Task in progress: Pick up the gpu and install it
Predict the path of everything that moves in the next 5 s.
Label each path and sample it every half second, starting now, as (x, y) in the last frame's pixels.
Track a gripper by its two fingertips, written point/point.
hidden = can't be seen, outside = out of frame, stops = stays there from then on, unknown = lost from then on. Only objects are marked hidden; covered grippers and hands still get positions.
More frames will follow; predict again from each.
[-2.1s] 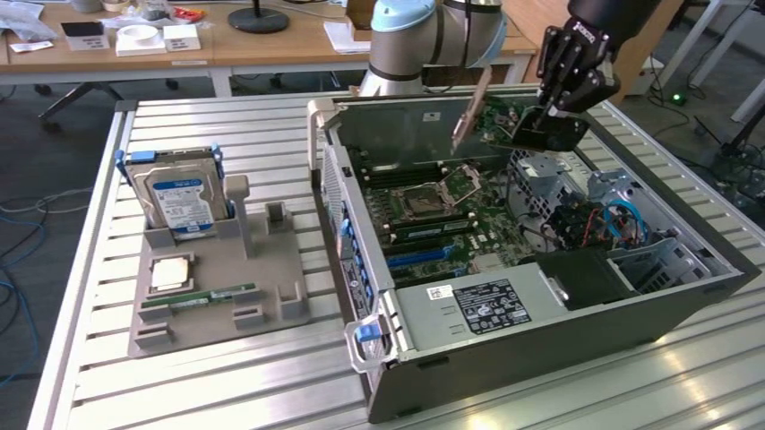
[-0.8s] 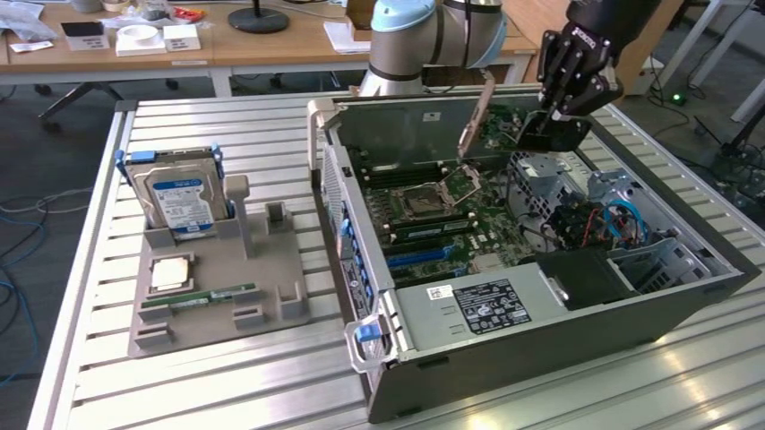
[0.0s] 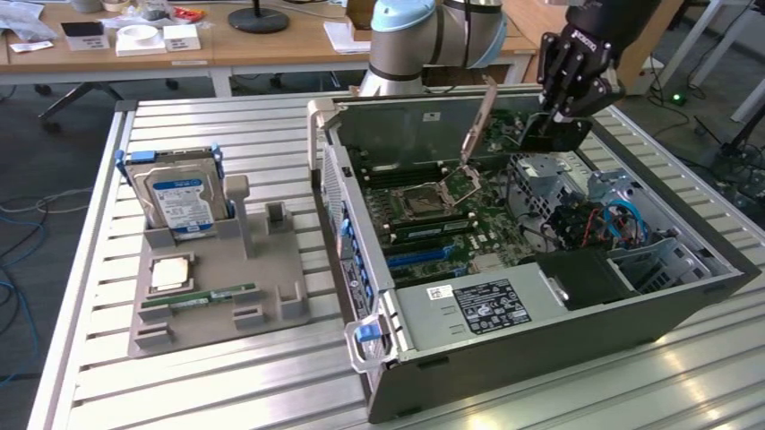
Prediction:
green graphics card with black fan: (528, 129) (528, 130) (528, 130) (528, 131) (524, 133) (516, 134) (509, 136) (506, 137) (503, 141) (498, 146) (495, 150)
gripper: (538, 126)/(544, 135) (539, 127)/(545, 135) (540, 128)/(546, 136) (539, 128)/(545, 136) (533, 129)/(539, 137) (524, 130)/(530, 138) (517, 130)/(522, 139) (514, 131)/(520, 140) (511, 135)/(517, 144) (507, 139)/(513, 148) (504, 143)/(509, 152)

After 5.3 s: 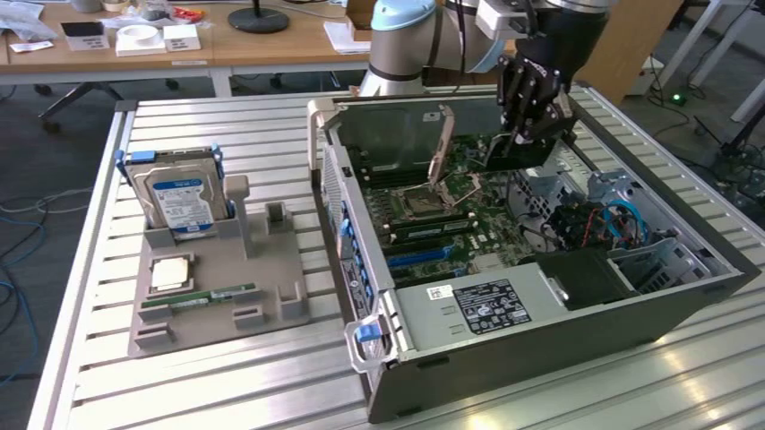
green graphics card with black fan: (494, 152) (490, 156) (488, 159) (485, 162) (483, 165) (481, 168) (479, 170) (477, 173) (476, 175) stops
gripper: (502, 145)/(507, 154) (499, 149)/(504, 157) (496, 152)/(501, 161) (493, 155)/(498, 164) (491, 157)/(496, 166) (489, 159)/(494, 168) (486, 162)/(491, 171) (483, 165)/(488, 174) stops

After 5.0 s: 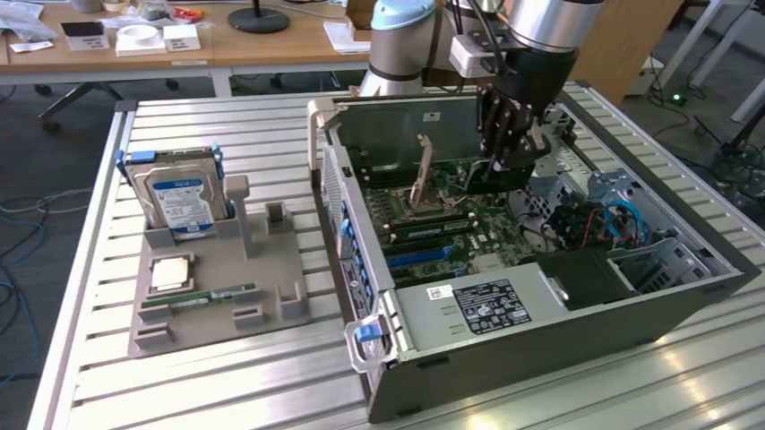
green graphics card with black fan: (473, 178) (473, 179) (470, 184) (468, 188) (467, 192) (467, 196) (465, 199) (464, 202) (463, 205) stops
gripper: (482, 170)/(487, 179) (481, 171)/(486, 180) (479, 176)/(484, 185) (478, 180)/(482, 188) (477, 183)/(482, 191) (476, 187)/(481, 195) (474, 192)/(478, 200) (472, 196)/(476, 205) (471, 197)/(475, 206) stops

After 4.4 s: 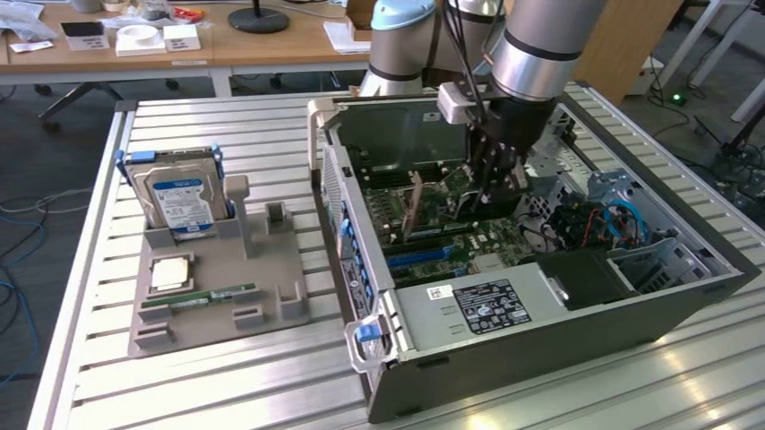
green graphics card with black fan: (461, 208) (460, 209) (459, 211) (458, 212) (457, 214) (454, 215) (451, 217) (448, 220) (446, 222) stops
gripper: (470, 199)/(475, 208) (469, 201)/(474, 210) (466, 203)/(471, 212) (464, 205)/(469, 214) (464, 205)/(469, 214) (461, 206)/(466, 215) (459, 207)/(463, 216) (457, 210)/(461, 219) (455, 212)/(459, 221) stops

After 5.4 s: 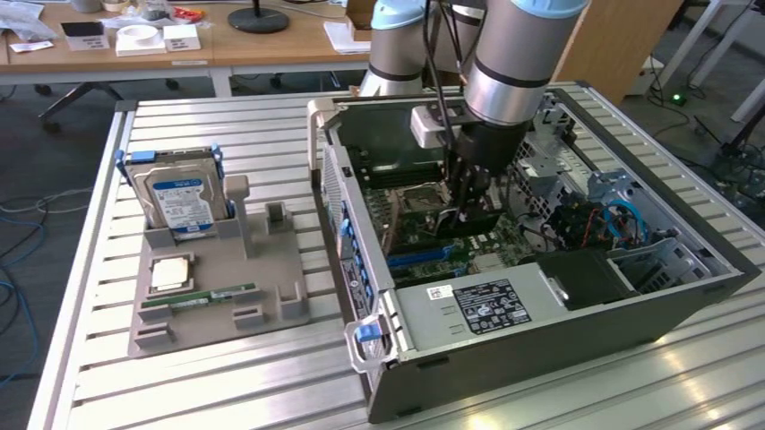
green graphics card with black fan: (442, 227) (440, 228) (439, 228) (437, 229) (435, 229) (434, 231) (433, 232) stops
gripper: (450, 215)/(454, 225) (448, 217)/(452, 226) (445, 218)/(449, 227) (443, 218)/(447, 227) (442, 219)/(446, 228) (440, 220)/(444, 230) (439, 222)/(443, 231) stops

